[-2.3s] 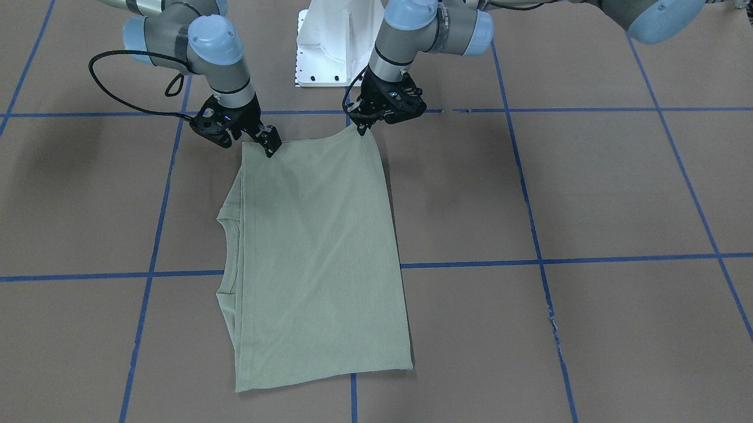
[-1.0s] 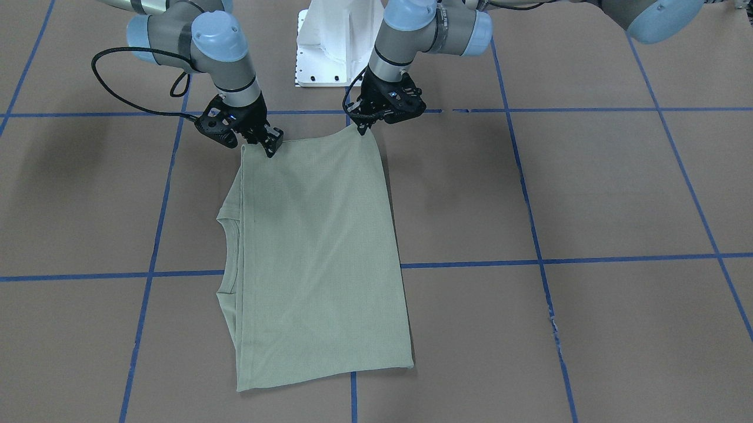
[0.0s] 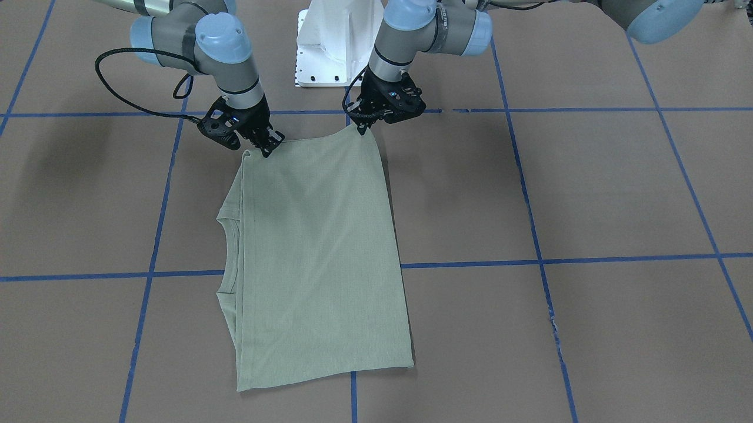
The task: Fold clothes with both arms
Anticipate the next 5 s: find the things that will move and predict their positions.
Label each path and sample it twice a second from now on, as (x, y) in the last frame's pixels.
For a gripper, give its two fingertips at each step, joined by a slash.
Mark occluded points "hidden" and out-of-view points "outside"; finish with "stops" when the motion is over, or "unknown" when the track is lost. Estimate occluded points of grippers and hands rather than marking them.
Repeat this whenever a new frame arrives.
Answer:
pale green shirt: (315, 260) (318, 251) (322, 239) (326, 225) (330, 216) (330, 230) (331, 244) (332, 253) stops
robot's left gripper: (362, 132)/(361, 133) (361, 129)/(360, 129) (361, 100)/(359, 101) (361, 81)/(360, 82) (375, 112)/(373, 113) (384, 150)/(382, 151) (388, 190)/(386, 190) (392, 225)/(390, 226) (416, 270)/(410, 272) (449, 280)/(413, 298) (472, 268)/(434, 281)
robot's right gripper: (269, 155)/(262, 152) (268, 151)/(267, 150) (271, 124)/(270, 124) (277, 106)/(277, 106) (273, 141)/(272, 141) (266, 198)/(265, 197) (269, 240)/(268, 239) (274, 260)/(273, 259) (281, 283)/(273, 278) (296, 309)/(263, 286) (323, 274)/(285, 256)

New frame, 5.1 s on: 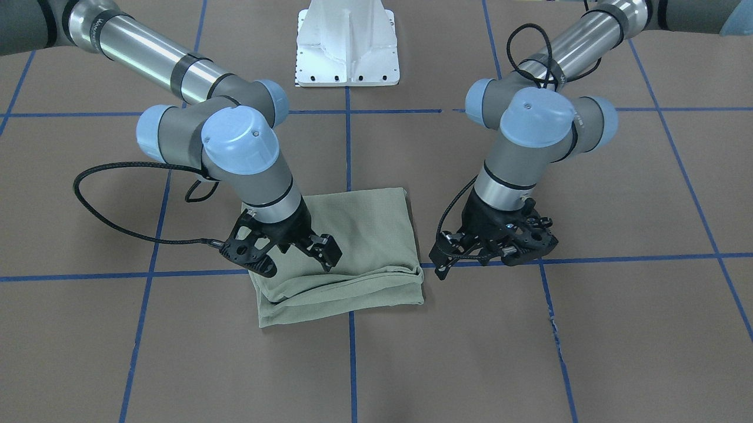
robot's left gripper: (479, 264)/(440, 276) (499, 250)/(461, 260) (503, 249)/(465, 259) (523, 243)/(483, 249) (628, 240)/(583, 239) outside/(716, 226) outside outside outside outside outside
robot's right gripper: (328, 267)/(289, 250) (352, 236)/(310, 233) (357, 245)/(314, 247) (323, 270)/(276, 274) (211, 282)/(160, 291) (76, 263)/(20, 275) outside outside outside outside outside

